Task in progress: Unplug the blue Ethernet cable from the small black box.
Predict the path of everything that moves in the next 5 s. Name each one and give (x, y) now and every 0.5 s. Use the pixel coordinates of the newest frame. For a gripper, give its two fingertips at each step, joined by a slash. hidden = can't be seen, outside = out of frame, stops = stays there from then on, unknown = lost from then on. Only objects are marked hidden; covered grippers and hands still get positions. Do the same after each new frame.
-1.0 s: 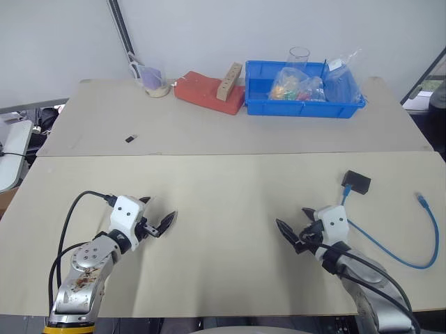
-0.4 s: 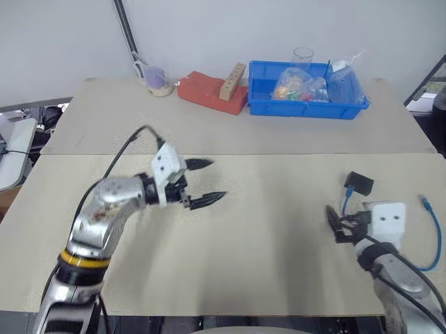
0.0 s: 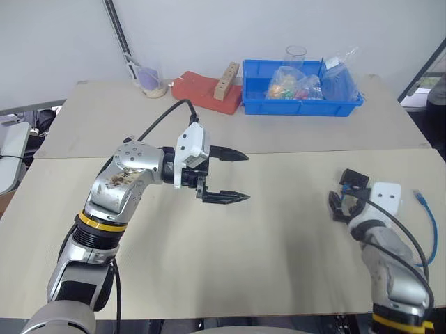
small black box: (357, 182) (357, 182) (300, 141) (243, 145) (220, 149) (220, 151) (221, 156) (222, 158) (223, 159) (225, 167) (198, 176)
blue Ethernet cable: (394, 231) (398, 235) (376, 202) (344, 181) (327, 175) (322, 174) (312, 172) (309, 172) (309, 177) (311, 179) (330, 185)
left gripper: (249, 158)/(251, 197) (239, 157)/(242, 196) (219, 135)/(231, 166) (208, 136)/(220, 157) (224, 143)/(231, 162) (225, 150)/(229, 158) (226, 156)/(229, 164) (226, 158)/(229, 165) (226, 159)/(230, 168) (229, 168)/(232, 175) (203, 176)/(206, 184)
right gripper: (331, 191)/(364, 189) (343, 189)/(352, 190) (304, 158)/(308, 154) (260, 154)/(260, 147) (238, 156)/(238, 148) (240, 157)/(239, 148) (243, 151)/(241, 165) (239, 154)/(236, 171) (240, 163)/(238, 168) (242, 170)/(240, 176) (266, 180)/(264, 184)

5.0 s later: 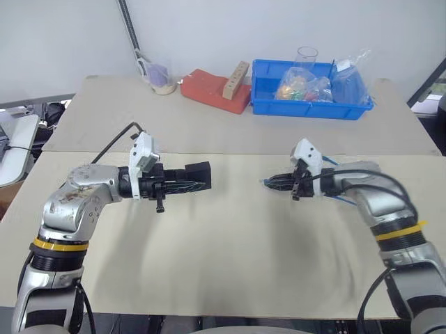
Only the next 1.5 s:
small black box: (198, 176) (185, 168) (166, 161) (158, 163)
blue Ethernet cable: (330, 185) (332, 192) (331, 195) (328, 196)
left gripper: (203, 176)/(206, 184) (189, 167)/(194, 175) (169, 159)/(176, 166) (157, 160)/(167, 167)
right gripper: (266, 180)/(264, 184) (265, 169)/(257, 188) (255, 155)/(243, 181) (252, 147)/(236, 174)

